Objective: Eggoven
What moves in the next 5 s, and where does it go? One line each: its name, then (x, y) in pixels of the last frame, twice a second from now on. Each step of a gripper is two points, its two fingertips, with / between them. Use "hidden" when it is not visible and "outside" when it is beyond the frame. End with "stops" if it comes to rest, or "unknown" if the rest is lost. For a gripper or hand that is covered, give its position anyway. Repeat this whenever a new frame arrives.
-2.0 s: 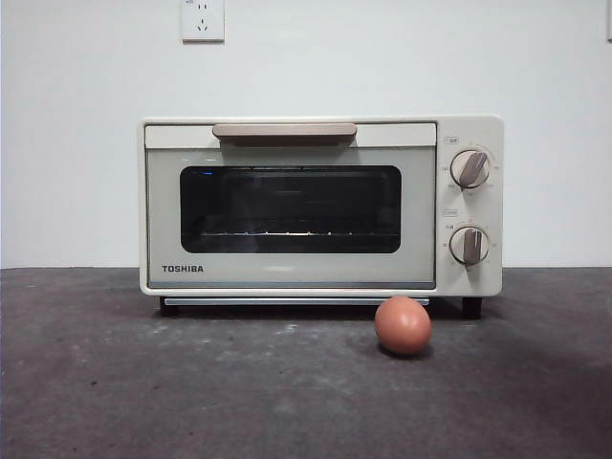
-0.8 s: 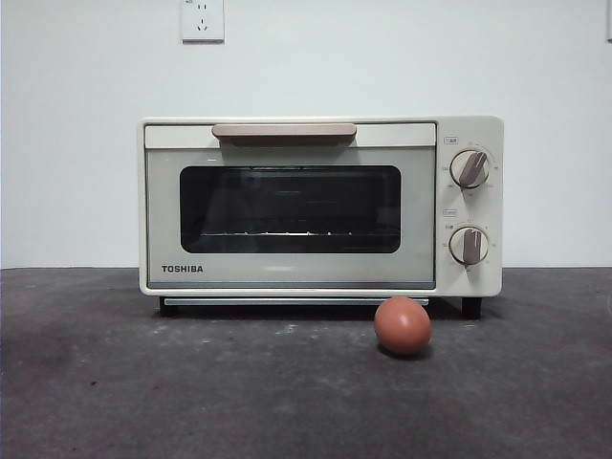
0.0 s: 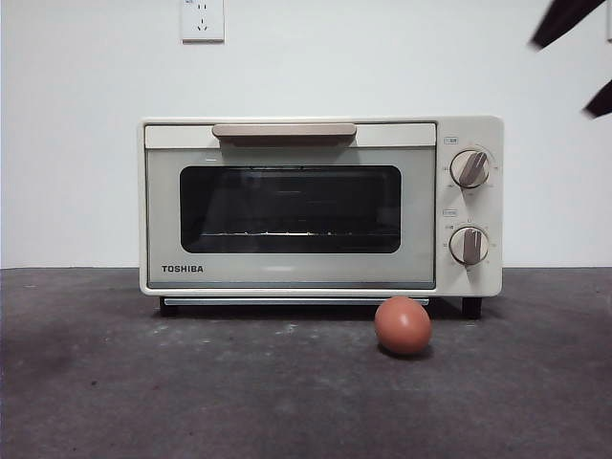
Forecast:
brown egg: (403, 326) (403, 326) (402, 326) (400, 327) (422, 237) (487, 72) (520, 4) (525, 2) (525, 2) (524, 1) (488, 24)
toaster oven door: (291, 205) (291, 205) (291, 205) (291, 205) (291, 205) (291, 205) (291, 205) (291, 205) (288, 206) (283, 266) (280, 313)
left gripper: outside outside outside outside outside (219, 68)/(224, 62) (242, 99)/(247, 93) (261, 124)/(267, 119) (295, 137)/(300, 132) (306, 186)/(314, 179) (294, 180)/(304, 174)
right gripper: (533, 47)/(586, 113) (398, 232)/(464, 253) (368, 320)/(436, 331) (367, 331)/(428, 337) (386, 242)/(445, 254) (443, 71)/(500, 103) (474, 2)/(529, 40) (479, 0)/(534, 37) (479, 0)/(534, 37) (478, 0)/(532, 36) (446, 24)/(501, 55)

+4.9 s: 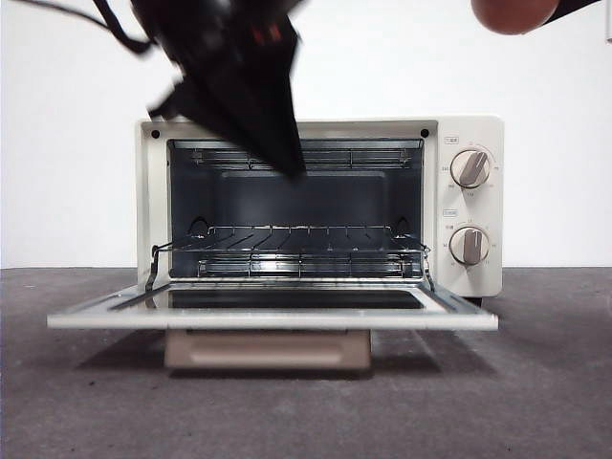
brown egg: (514, 0) (385, 118) (342, 199) (342, 218) (342, 225) (342, 225) (342, 225) (342, 225) (342, 225) (345, 222) (344, 207)
toaster oven door: (280, 313) (280, 312) (280, 312) (280, 312) (280, 312) (280, 312) (280, 312) (280, 312) (280, 312) (283, 303) (286, 233)
left gripper: (294, 180)/(304, 174) outside outside outside outside outside (31, 40)/(38, 32) (61, 186)/(67, 178) (93, 307)/(99, 300) (110, 334)/(116, 325) (128, 269)/(131, 262)
right gripper: (471, 0)/(524, 33) (353, 119)/(412, 137) (315, 198)/(362, 213) (315, 219)/(361, 232) (313, 226)/(361, 240) (314, 204)/(361, 220) (325, 98)/(375, 126) outside outside outside outside

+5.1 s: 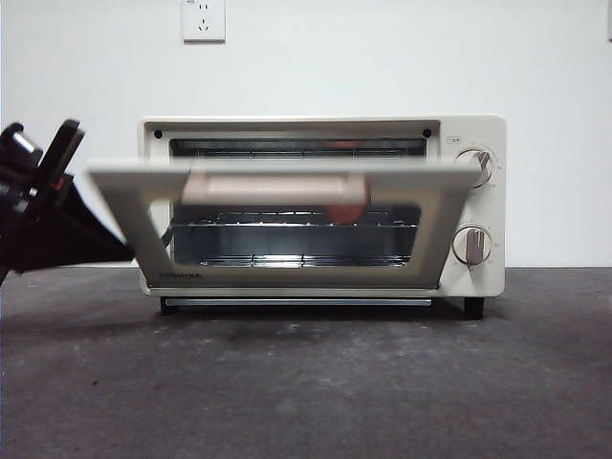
toaster oven door: (287, 224) (291, 205) stops
left gripper: (130, 259)/(133, 252) (150, 186)/(152, 179) (134, 104)/(136, 97) (38, 74)/(42, 66) outside outside outside outside outside outside outside

